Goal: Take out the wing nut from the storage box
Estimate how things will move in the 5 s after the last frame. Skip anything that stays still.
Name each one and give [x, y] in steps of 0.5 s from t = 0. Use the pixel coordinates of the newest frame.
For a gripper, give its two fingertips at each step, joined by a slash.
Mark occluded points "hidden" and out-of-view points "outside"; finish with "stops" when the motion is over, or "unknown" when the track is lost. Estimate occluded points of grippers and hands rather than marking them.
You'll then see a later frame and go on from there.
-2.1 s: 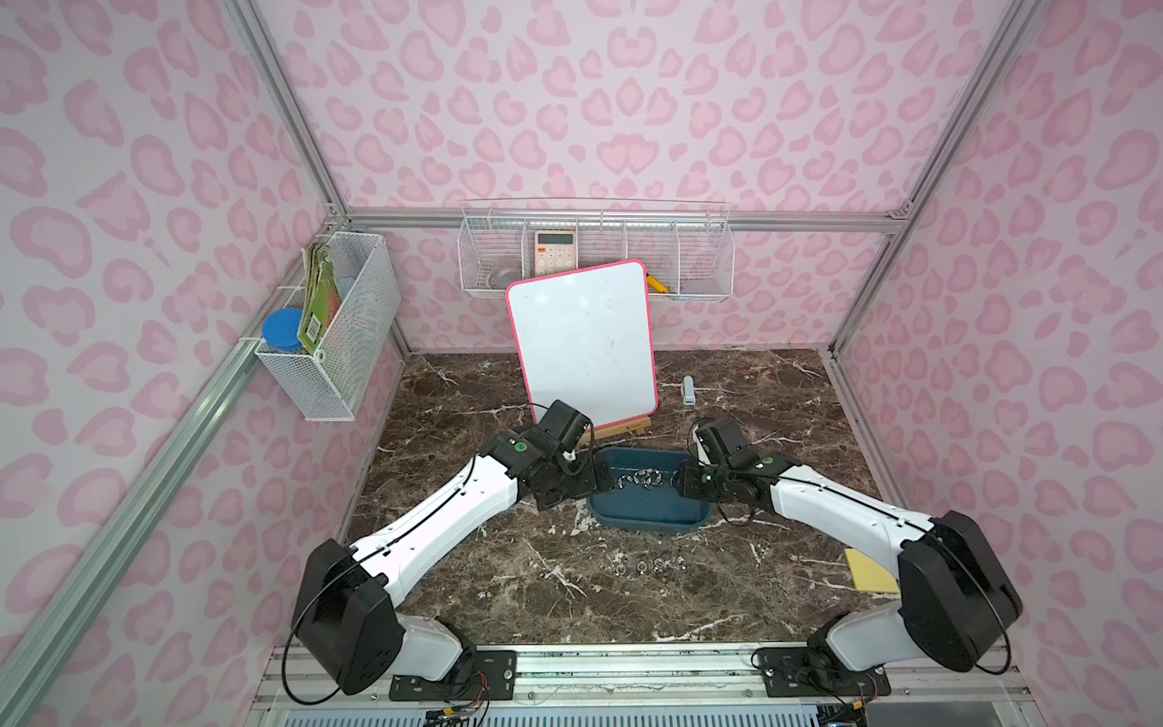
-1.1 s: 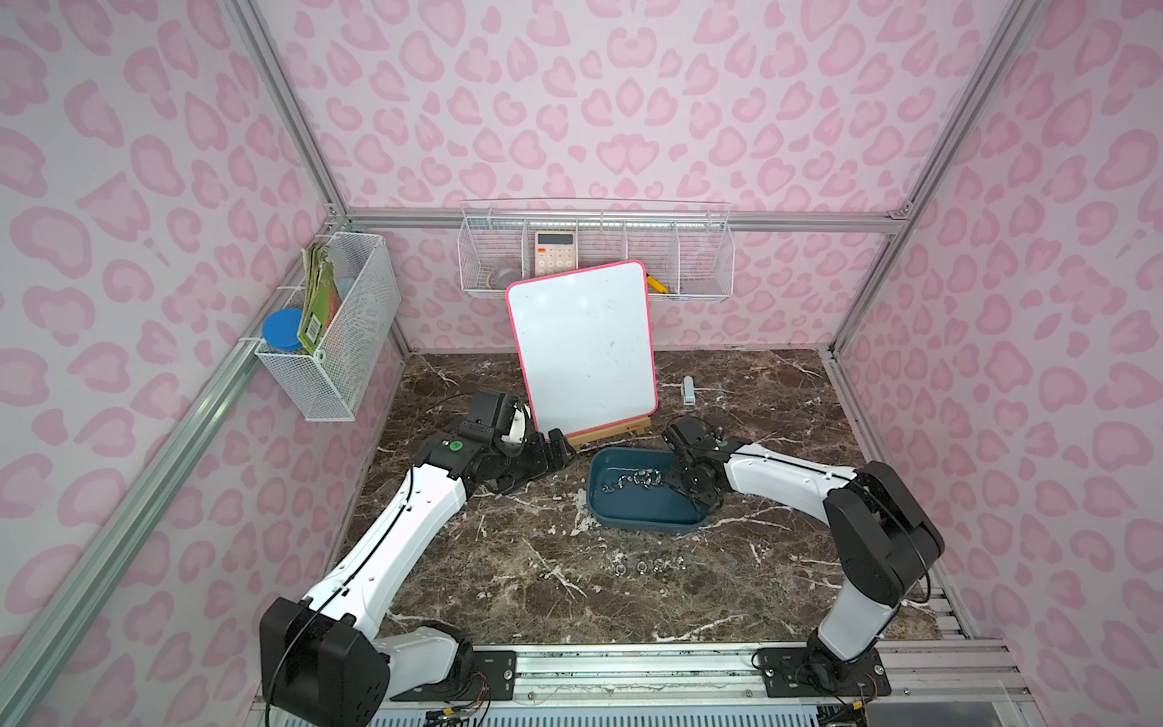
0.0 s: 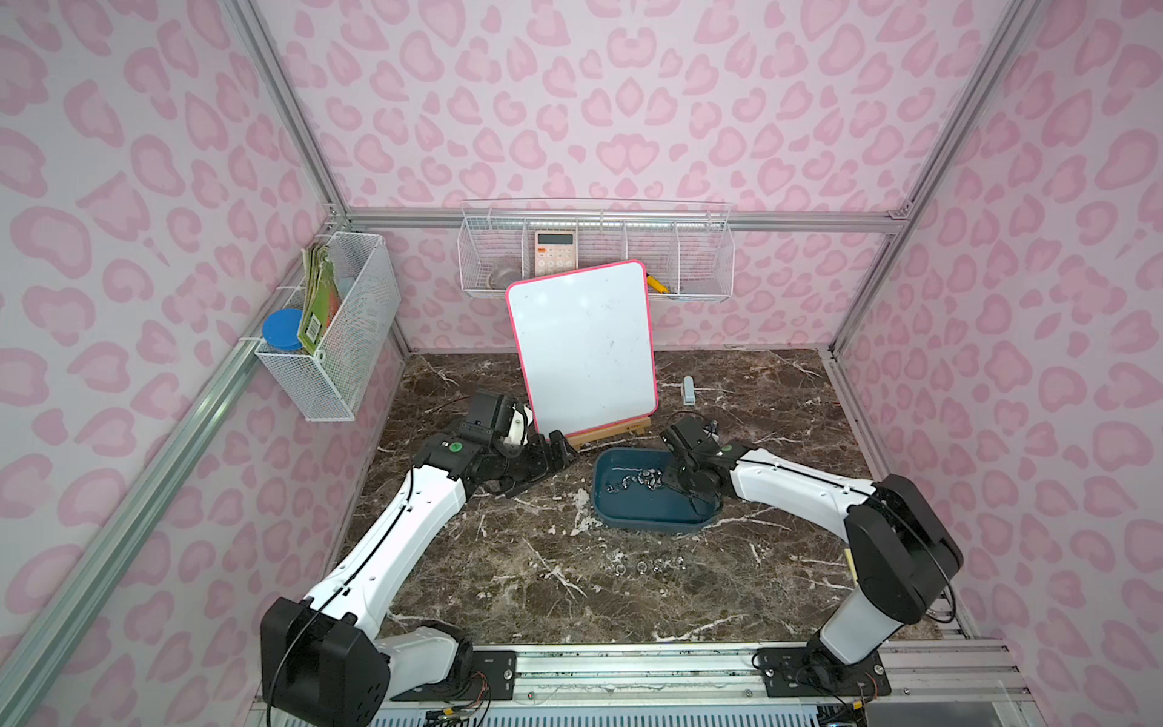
small metal wing nut: [667, 478] [663, 487] [662, 487] [660, 485] [658, 482] [651, 480] [618, 502] hidden hidden hidden [605, 558]
robot's left gripper: [541, 478]/[578, 458] [580, 475]/[602, 458] [637, 472]/[650, 464] [651, 480]/[660, 475] [661, 481]/[664, 480] [656, 483]/[658, 482] [620, 507]/[623, 506] [577, 525]/[580, 524] [557, 553]/[559, 552] [595, 557]/[597, 556] [603, 554]/[606, 554]
robot's right gripper: [677, 478]/[680, 479] [663, 483]/[666, 483] [661, 487]/[663, 486] [664, 487]/[667, 487] [663, 485]/[665, 485] [661, 488]/[684, 487] [680, 483]/[717, 482] [674, 490]/[711, 484] stops

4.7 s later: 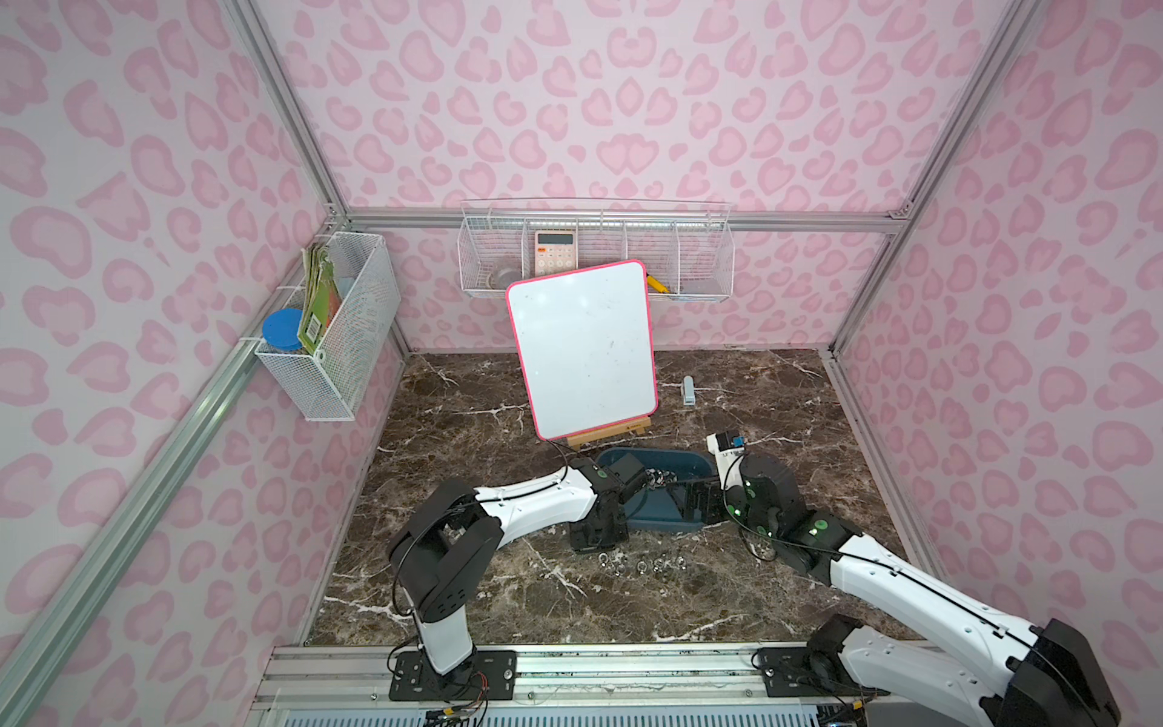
robot's left gripper: [601, 552]/[604, 551] [603, 561]/[606, 560] [601, 560]/[614, 559] [589, 529]/[638, 524] [557, 502]/[605, 487] [545, 487]/[590, 469] [543, 481]/[588, 463] [543, 481]/[588, 464] [547, 478]/[590, 461] [584, 460]/[605, 451] [616, 457]/[628, 449]
robot's right gripper: [667, 487]/[705, 481] [668, 489]/[706, 483] [668, 490]/[705, 485] [664, 483]/[702, 479] [655, 477]/[680, 474] [656, 476]/[670, 473] [656, 477]/[667, 475] [655, 471]/[660, 470] [657, 466]/[659, 466] [635, 459]/[637, 458] [628, 460]/[630, 459]

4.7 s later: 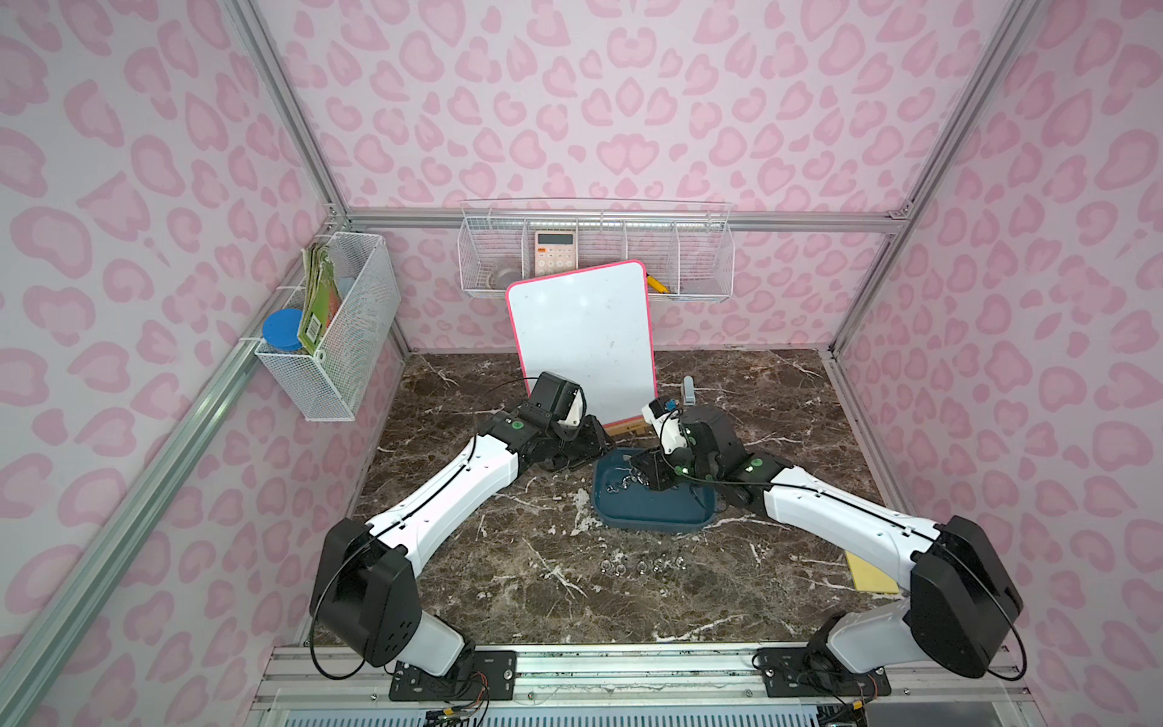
robot's left gripper: [601, 454]/[616, 446] [620, 455]/[630, 449] [624, 454]/[629, 451] [628, 453]/[629, 453] [610, 465]/[612, 464] [579, 526]/[581, 525] [581, 556]/[584, 555] [585, 558]/[588, 557] [580, 543]/[600, 541] [553, 487]/[597, 472] [537, 475]/[579, 455]
robot's right gripper: [632, 461]/[633, 460] [628, 459]/[630, 458] [630, 456]/[632, 456] [631, 458]/[633, 458] [629, 461]/[652, 456] [631, 472]/[664, 465] [634, 474]/[668, 466] [634, 473]/[668, 466] [634, 474]/[669, 467] [640, 472]/[678, 467] [650, 483]/[684, 480]

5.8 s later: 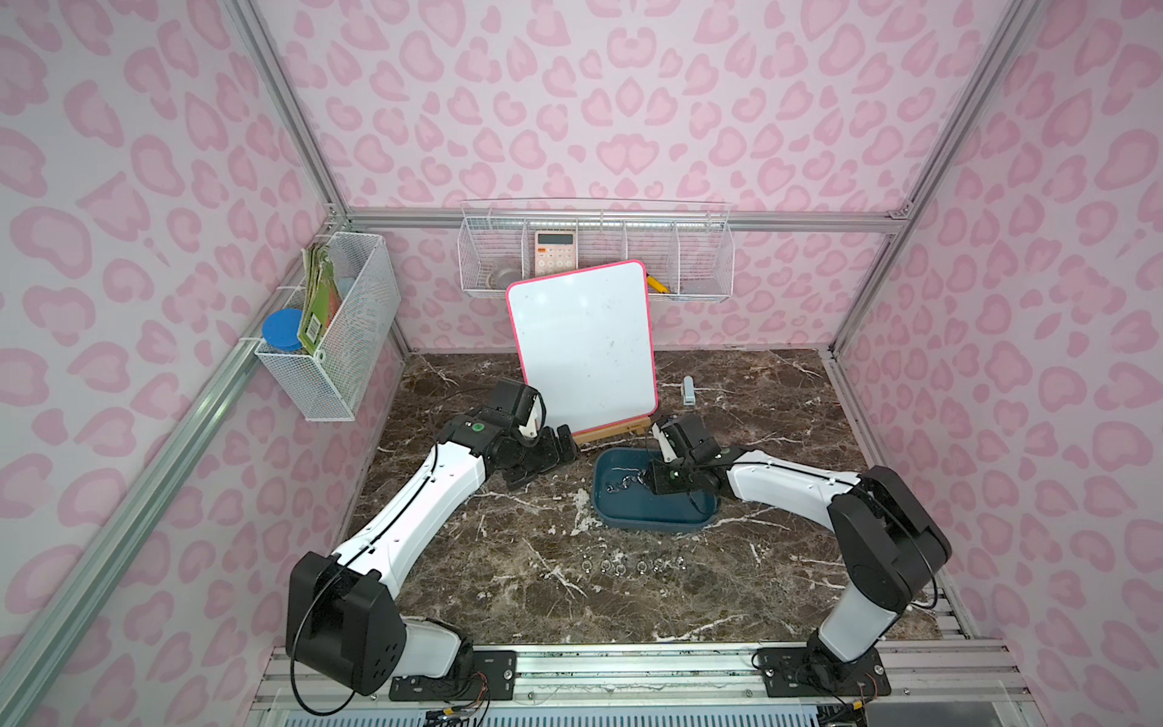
robot's left gripper: [539, 474]/[579, 454] [541, 475]/[581, 455] [541, 476]/[581, 455] [557, 467]/[584, 450] [601, 455]/[619, 444] [623, 457]/[633, 450] [630, 454]/[632, 453] [603, 474]/[605, 473] [559, 531]/[561, 531] [569, 558]/[571, 558] [570, 560]/[578, 558]
robot's right gripper: [645, 478]/[660, 477] [648, 479]/[660, 478] [648, 480]/[655, 479] [654, 471]/[656, 471] [637, 461]/[639, 461] [633, 459]/[634, 458] [630, 460]/[640, 458] [629, 466]/[662, 459] stops

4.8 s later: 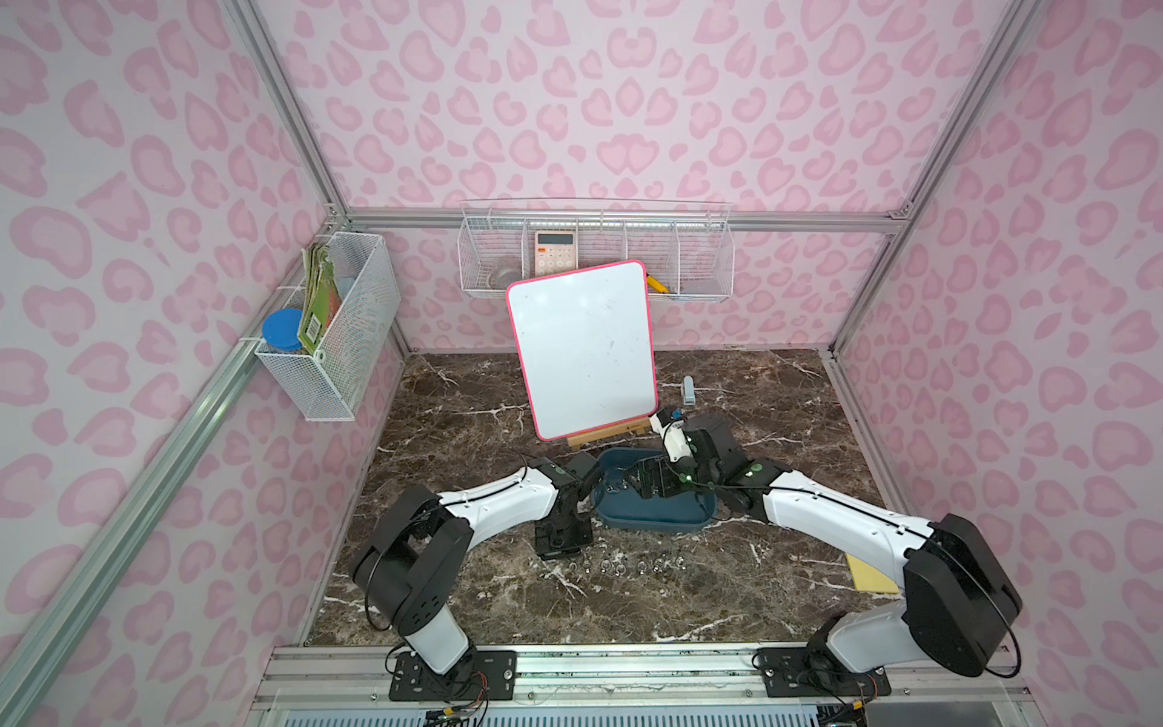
small metal wing nut: hidden [634, 478] [634, 478] [634, 478] [634, 478] [634, 478] [639, 473] [646, 470] [654, 466] stops
robot's left gripper: [572, 560]/[575, 559] [568, 547]/[586, 544] [594, 493]/[615, 490] [627, 466]/[642, 466] [634, 468]/[646, 469] [635, 473]/[643, 474] [638, 470]/[641, 470] [646, 470]/[649, 470] [656, 472]/[659, 472] stops
robot's right gripper: [624, 475]/[659, 465] [628, 474]/[665, 465] [655, 469]/[693, 464] [686, 470]/[727, 469] [701, 471]/[744, 473] [702, 471]/[745, 473] [698, 473]/[737, 475] [686, 465]/[718, 467] [673, 463]/[685, 463] [664, 459]/[674, 460] [661, 460]/[665, 461]

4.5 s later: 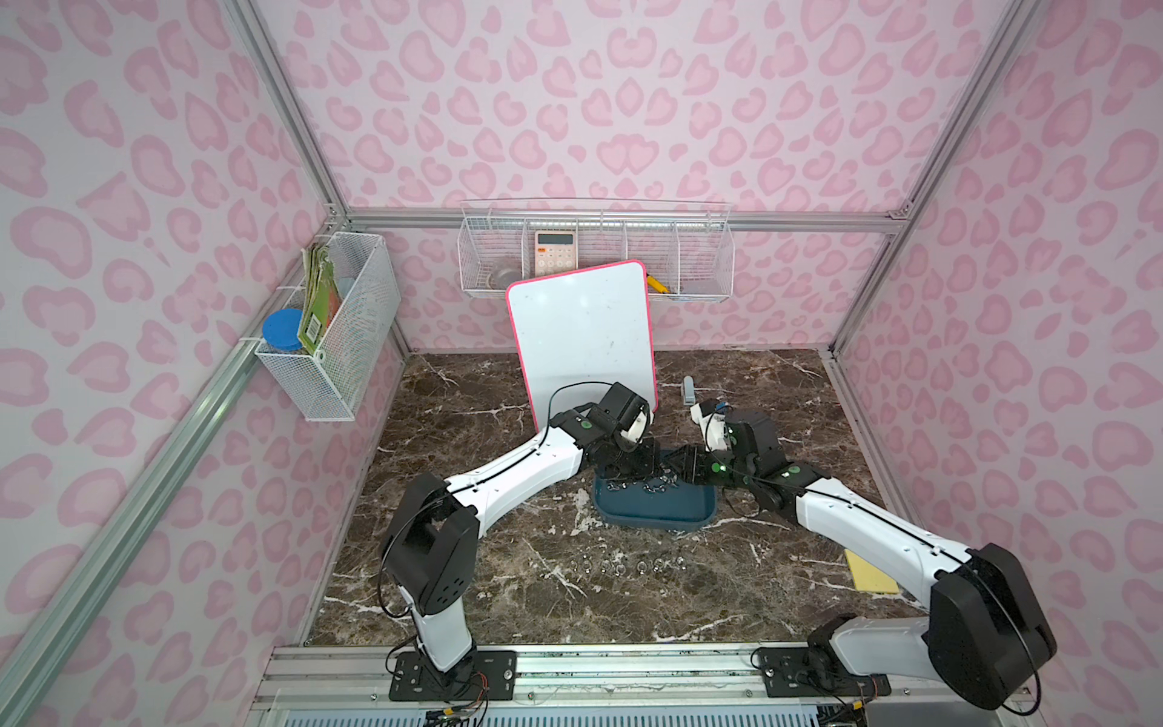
small metal wing nut: [661, 463] [661, 462] [671, 463] [696, 476] [719, 517] [709, 549] [697, 562] stops
robot's left gripper: [660, 475]/[662, 475] [661, 475]/[664, 474] [661, 474]/[667, 474] [647, 471]/[671, 468] [613, 459]/[654, 450] [597, 460]/[639, 450] [587, 462]/[630, 451] [579, 464]/[623, 453] [571, 462]/[615, 450] [557, 462]/[603, 449] [537, 471]/[584, 458]
robot's right gripper: [664, 459]/[673, 460] [661, 460]/[665, 461] [664, 462]/[665, 463] [687, 468]/[689, 469] [718, 511]/[719, 511] [713, 545]/[714, 545] [694, 554]/[696, 554] [687, 541]/[704, 542] [679, 499]/[717, 498] [654, 479]/[678, 473] [626, 483]/[641, 475]

